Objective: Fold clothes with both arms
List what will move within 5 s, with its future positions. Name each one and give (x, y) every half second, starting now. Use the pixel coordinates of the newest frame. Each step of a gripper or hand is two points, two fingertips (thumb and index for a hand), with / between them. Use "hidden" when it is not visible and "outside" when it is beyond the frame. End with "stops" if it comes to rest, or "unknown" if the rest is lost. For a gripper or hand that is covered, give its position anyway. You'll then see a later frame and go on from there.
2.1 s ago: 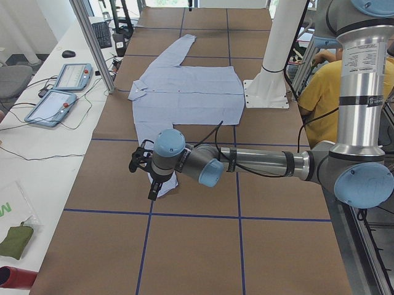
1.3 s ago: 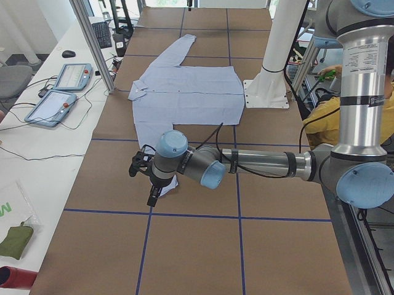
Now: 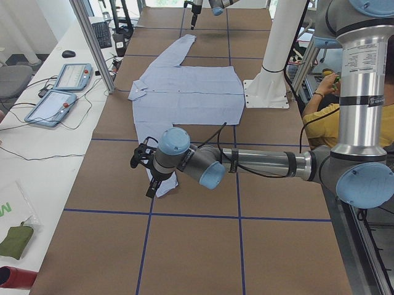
hand on the left: (336, 87)/(337, 76) (334, 86)/(335, 75) (332, 86)/(333, 76) (330, 89)/(329, 81) (328, 92)/(325, 85) (325, 95)/(322, 88) (322, 95)/(318, 88) (319, 95)/(314, 88) (317, 94)/(313, 87) (326, 88)/(321, 80) (325, 85)/(323, 79)
robot's left gripper: (151, 193)/(160, 174) (151, 194)/(160, 175) (151, 194)/(160, 175) (151, 195)/(160, 175) (151, 195)/(160, 175) (151, 194)/(160, 175) (151, 193)/(160, 174) (150, 192)/(160, 173) (150, 192)/(160, 173) (150, 191)/(160, 172) (153, 179)/(161, 161)
robot's right gripper: (192, 31)/(194, 27) (191, 33)/(196, 31) (189, 38)/(196, 36) (190, 38)/(197, 37) (192, 39)/(196, 38) (194, 39)/(194, 38) (187, 37)/(187, 37) (174, 49)/(174, 49) (169, 69)/(169, 69) (166, 84)/(166, 84) (165, 91)/(166, 91)

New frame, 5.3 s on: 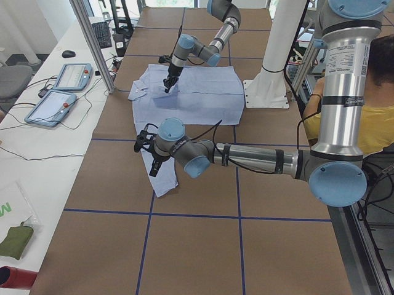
hand on the left: (324, 83)/(324, 77) outside outside outside outside outside outside outside outside outside (331, 90)/(329, 79)
robot's left gripper: (153, 172)/(160, 155) (150, 169)/(155, 152) (159, 175)/(159, 158) (170, 188)/(167, 171) (173, 190)/(170, 175) (176, 188)/(173, 176) (177, 189)/(174, 179) (177, 189)/(175, 183) (175, 183)/(175, 183) (170, 151)/(170, 151) (160, 108)/(160, 108)
robot's right gripper: (166, 93)/(166, 93) (164, 95)/(170, 93) (157, 81)/(166, 80) (168, 61)/(176, 59) (174, 55)/(181, 54) (176, 54)/(183, 52) (176, 54)/(183, 52) (176, 54)/(183, 52) (176, 54)/(184, 52) (177, 53)/(184, 52) (177, 51)/(184, 49)

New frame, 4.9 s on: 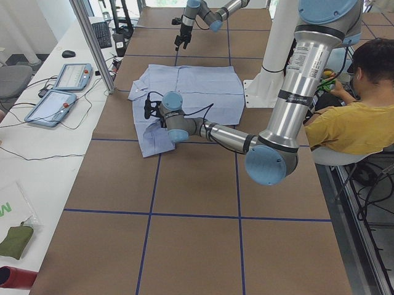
light blue shirt: (181, 101) (184, 98) (186, 95) stops
hand on the left: (331, 90)/(329, 79) (331, 90)/(329, 78) (331, 89)/(329, 78) (329, 81)/(330, 70) (327, 73)/(330, 63) (328, 73)/(332, 64) (329, 74)/(332, 65) (328, 75)/(331, 66) (328, 76)/(331, 67) (327, 77)/(329, 69) (325, 79)/(328, 69)
robot's left gripper: (162, 118)/(162, 118) (159, 82)/(159, 82) (161, 69)/(161, 69) (172, 68)/(172, 68) (175, 67)/(175, 63) (177, 73)/(178, 65) (178, 81)/(179, 72) (180, 84)/(181, 74) (178, 83)/(179, 73) stops
robot's right gripper: (177, 52)/(184, 50) (179, 43)/(185, 41) (181, 37)/(187, 35) (182, 36)/(188, 33) (184, 35)/(190, 33) (188, 39)/(195, 38) (206, 57)/(212, 56) (225, 66)/(231, 64) (228, 69)/(234, 67) stops

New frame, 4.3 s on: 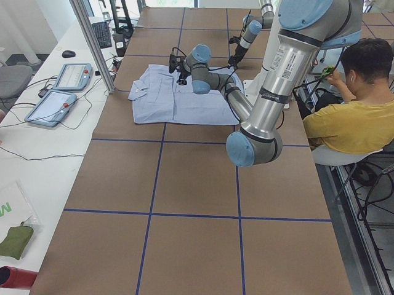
robot's left gripper: (178, 82)/(178, 72) (178, 83)/(178, 72) (178, 83)/(178, 73) (178, 83)/(178, 73) (180, 86)/(179, 75) (201, 102)/(198, 91) (234, 124)/(229, 116) (241, 127)/(236, 120) (239, 127)/(234, 120) (238, 126)/(234, 119) (236, 122)/(236, 122)
robot's right gripper: (228, 69)/(234, 67) (229, 68)/(231, 67) (230, 68)/(232, 67) (232, 69)/(234, 68) (233, 68)/(233, 68) (233, 65)/(233, 65) stops

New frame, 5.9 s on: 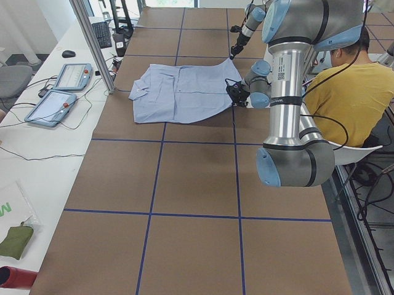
light blue shirt: (184, 92) (179, 92) (173, 92) (169, 92) (165, 91) (164, 90) (163, 90) (162, 92) stops
robot's left gripper: (232, 104)/(232, 104) (212, 87)/(212, 87) (192, 83)/(192, 83) (172, 84)/(172, 83) (154, 90)/(154, 90) (145, 100)/(145, 100) (141, 104)/(141, 104) (138, 110)/(137, 109) (136, 110)/(136, 110) (134, 114)/(131, 109) (126, 117)/(121, 108)
robot's right gripper: (230, 60)/(230, 60) (217, 53)/(217, 53) (200, 44)/(200, 44) (187, 43)/(187, 43) (179, 37)/(179, 37) (172, 40)/(172, 40) (166, 44)/(166, 44) (159, 50)/(159, 50) (157, 57)/(157, 57) (155, 58)/(155, 59) (147, 52)/(152, 54)

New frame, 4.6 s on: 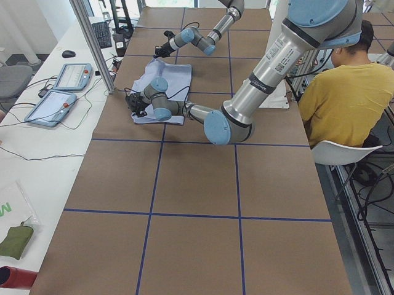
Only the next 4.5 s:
light blue shirt: (162, 93) (162, 94) (162, 94) (162, 94) (162, 94) (162, 94) (162, 94) (175, 90) (190, 86) (206, 81)
robot's left gripper: (133, 115)/(130, 109) (124, 117)/(120, 108) (124, 117)/(120, 108) (125, 115)/(120, 105) (125, 113)/(120, 103) (125, 113)/(120, 103) (125, 113)/(121, 102) (125, 112)/(121, 101) (134, 103)/(130, 93) (156, 102)/(152, 92)
robot's right gripper: (154, 58)/(155, 58) (146, 50)/(153, 54) (161, 54)/(169, 58) (182, 57)/(190, 60) (186, 62)/(193, 65) (186, 65)/(193, 67) (188, 66)/(189, 67) (187, 63)/(187, 63) (207, 56)/(208, 56) (239, 62)/(239, 62)

